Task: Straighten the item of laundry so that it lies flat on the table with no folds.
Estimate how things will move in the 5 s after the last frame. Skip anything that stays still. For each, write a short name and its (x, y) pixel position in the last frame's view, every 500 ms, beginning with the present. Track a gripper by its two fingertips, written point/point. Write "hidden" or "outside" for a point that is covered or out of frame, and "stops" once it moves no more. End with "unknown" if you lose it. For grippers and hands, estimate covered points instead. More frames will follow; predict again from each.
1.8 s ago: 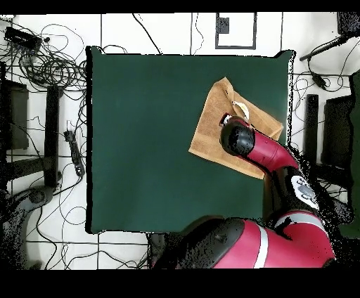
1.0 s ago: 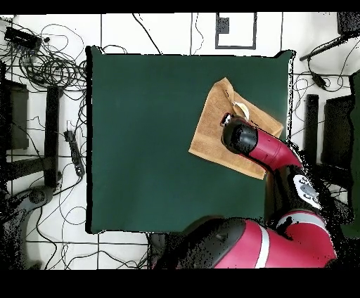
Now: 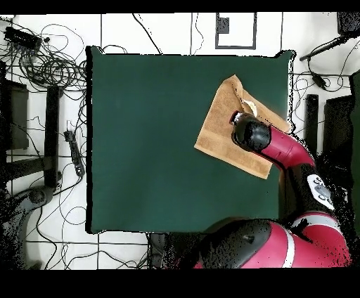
gripper: (238, 115)/(247, 120) (239, 115)/(248, 120) (239, 116)/(249, 120) (240, 116)/(250, 119) (240, 116)/(251, 117) (249, 113)/(260, 113) (259, 105)/(271, 104) (254, 101)/(266, 98) (252, 101)/(264, 99) (251, 104)/(263, 103) (250, 102)/(262, 101)

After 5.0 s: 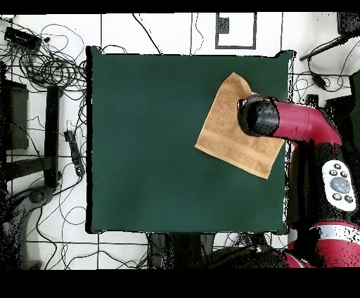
gripper: (250, 102)/(262, 101) (246, 103)/(257, 102) (237, 111)/(247, 111) (236, 112)/(247, 112) (244, 113)/(255, 113) (255, 116)/(266, 117) (254, 111)/(266, 111) (246, 102)/(258, 102) (233, 98)/(245, 98) (231, 106)/(243, 106) (234, 114)/(246, 115)

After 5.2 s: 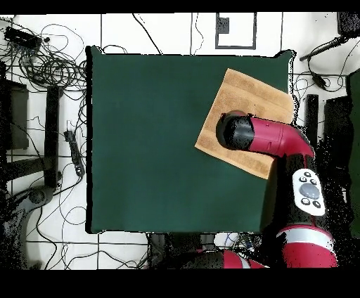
tan towel: (246, 123) (246, 123) (246, 123) (246, 123) (246, 122) (246, 121) (246, 121) (246, 121) (239, 118) (234, 116) (233, 115)
gripper: (233, 118)/(245, 119) (222, 120)/(233, 120) (213, 115)/(224, 116) (224, 121)/(235, 123) (227, 124)/(238, 126) (227, 124)/(238, 126) (227, 124)/(237, 126) (225, 123)/(235, 126) (215, 119)/(225, 122) (210, 115)/(220, 119) (210, 116)/(219, 120)

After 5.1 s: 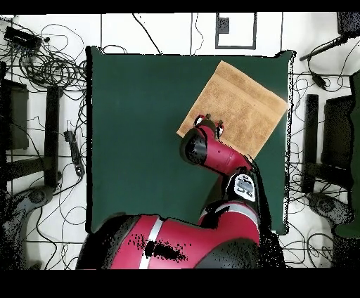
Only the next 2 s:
tan towel: (233, 115) (229, 115) (222, 114) (215, 115) (210, 116)
gripper: (210, 116)/(219, 120) (205, 113)/(214, 119) (197, 113)/(205, 119) (190, 114)/(198, 120) (185, 117)/(193, 123)

